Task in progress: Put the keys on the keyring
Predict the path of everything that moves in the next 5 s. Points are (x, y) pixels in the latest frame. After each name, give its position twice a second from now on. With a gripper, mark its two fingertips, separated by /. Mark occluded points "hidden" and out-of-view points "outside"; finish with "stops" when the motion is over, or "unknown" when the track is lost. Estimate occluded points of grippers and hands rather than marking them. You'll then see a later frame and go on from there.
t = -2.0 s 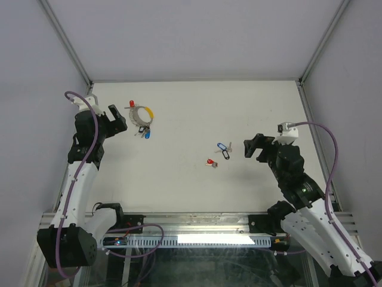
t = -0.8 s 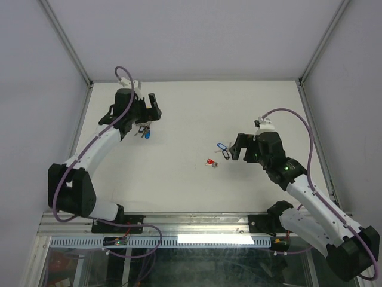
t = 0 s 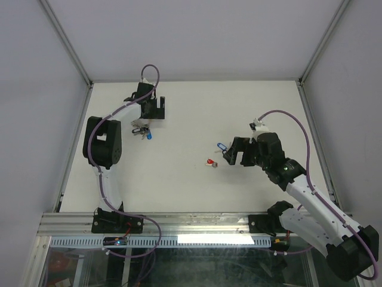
large keyring with yellow grip: (143, 117) (143, 117) (149, 120) (161, 139) (180, 159) (183, 159) (183, 159) (183, 159) (184, 159) (186, 158) (190, 152)
robot's left gripper: (145, 118)/(163, 118) (148, 121)/(162, 122) (156, 126)/(162, 126) (170, 145)/(170, 146) (190, 164)/(190, 164) (186, 154)/(194, 156) (160, 149)/(168, 148) (162, 160)/(171, 159) (168, 164)/(174, 163) (173, 162)/(178, 162) (172, 163)/(177, 163)
robot's right gripper: (224, 155)/(242, 155) (223, 156)/(241, 156) (222, 157)/(240, 157) (222, 157)/(239, 157) (220, 158)/(237, 159) (218, 158)/(234, 159) (195, 154)/(207, 152) (190, 162)/(199, 161) (190, 160)/(198, 162) (190, 158)/(196, 161) (193, 156)/(193, 156)

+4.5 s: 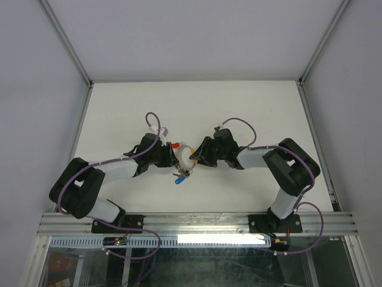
large keyring with yellow grip: (186, 158) (191, 152) (196, 145) (198, 139) (198, 133) (198, 132) (198, 131) (190, 118) (180, 126) (178, 146) (181, 135)
robot's left gripper: (173, 162)/(178, 162) (172, 163)/(177, 162) (164, 132)/(174, 135) (173, 131)/(183, 137) (185, 132)/(191, 138) (194, 130)/(196, 133) (195, 131)/(196, 132) (184, 116)/(186, 117) (192, 127)/(194, 128) (173, 139)/(175, 141) (176, 138)/(178, 140)
robot's right gripper: (190, 158)/(195, 161) (194, 155)/(194, 155) (208, 141)/(208, 141) (210, 141)/(210, 141) (210, 134)/(210, 134) (211, 133)/(211, 133) (211, 134)/(211, 134) (225, 127)/(232, 127) (231, 135)/(239, 136) (230, 137)/(239, 139) (223, 140)/(228, 138)

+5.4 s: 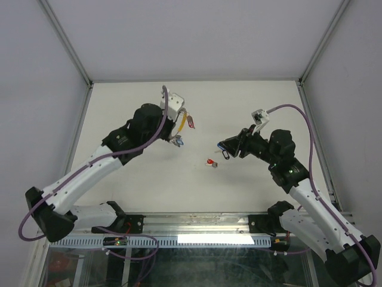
large keyring with yellow grip: (177, 124) (184, 137) (192, 150) (193, 149) (194, 148) (196, 148) (195, 149) (194, 144) (194, 139) stops
robot's left gripper: (172, 123)/(174, 124) (180, 137)/(181, 138) (187, 149)/(188, 151) (189, 148)/(190, 150) (188, 145)/(190, 147) (188, 146)/(189, 148) (189, 145)/(189, 148) (189, 142)/(190, 144) (189, 137)/(190, 139) stops
robot's right gripper: (220, 142)/(225, 140) (218, 143)/(224, 140) (212, 153)/(216, 147) (214, 143)/(218, 140) (218, 137)/(222, 134) (221, 133)/(224, 130) (213, 136)/(216, 135) (213, 136)/(215, 134) (209, 136)/(210, 134) (202, 137)/(204, 135) (199, 138)/(201, 136)

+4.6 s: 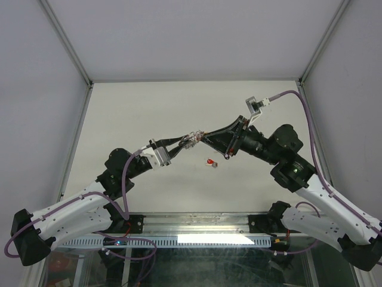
large keyring with yellow grip: (194, 139) (194, 139) (193, 139) (194, 141) (197, 143) (201, 148) (199, 145) (200, 148) (201, 151) stops
robot's left gripper: (189, 137)/(191, 139) (190, 137)/(191, 139) (190, 137)/(191, 140) (192, 138)/(193, 140) (195, 141)/(197, 143) (194, 139)/(199, 151) (192, 137)/(198, 152) (194, 138)/(199, 149) (194, 141)/(197, 151) (194, 135)/(201, 156) (201, 142)/(204, 155)
robot's right gripper: (201, 137)/(203, 135) (198, 138)/(200, 136) (199, 137)/(199, 136) (199, 137)/(199, 137) (204, 138)/(204, 138) (205, 138)/(205, 138) (201, 135)/(201, 135) (202, 138)/(202, 138) (204, 139)/(204, 139) (205, 143)/(205, 143) (205, 142)/(205, 142)

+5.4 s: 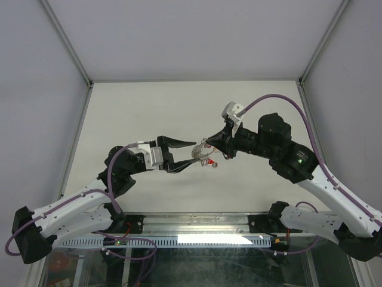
large keyring with yellow grip: (204, 151) (205, 157) (205, 163) (203, 168) (202, 171) (202, 171) (202, 173) (202, 173) (200, 172) (205, 173) (203, 171)
robot's left gripper: (197, 144)/(200, 158) (198, 140)/(201, 154) (198, 148)/(200, 159) (199, 158)/(199, 167) (201, 159)/(201, 166) (202, 160)/(202, 167) (203, 160)/(203, 167) (204, 162)/(204, 166) (204, 161)/(204, 166) (203, 164)/(203, 165) (201, 165)/(201, 166)
robot's right gripper: (207, 140)/(207, 140) (209, 146)/(209, 146) (210, 160)/(210, 160) (206, 163)/(206, 163) (206, 164)/(206, 164) (204, 164)/(204, 164) (203, 164)/(203, 164) (203, 164)/(203, 164) (202, 164)/(202, 164) (203, 164)/(203, 163) (208, 168)/(208, 160)

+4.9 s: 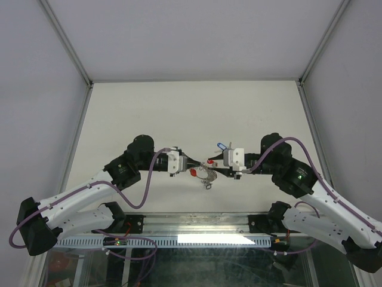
large keyring with yellow grip: (204, 172) (200, 165) (198, 158) (199, 158) (201, 162) (201, 175) (198, 180) stops
robot's left gripper: (202, 164)/(202, 165) (200, 153)/(200, 154) (200, 149)/(201, 149) (200, 149)/(201, 149) (200, 152)/(200, 153) (197, 170)/(197, 171) stops
robot's right gripper: (208, 167)/(208, 160) (205, 166)/(207, 149) (197, 155)/(205, 139) (203, 147)/(211, 135) (208, 154)/(213, 142) (205, 169)/(205, 162) (201, 172)/(201, 167) (200, 173)/(200, 168) (205, 171)/(205, 166) (201, 171)/(200, 166) (198, 170)/(198, 169)

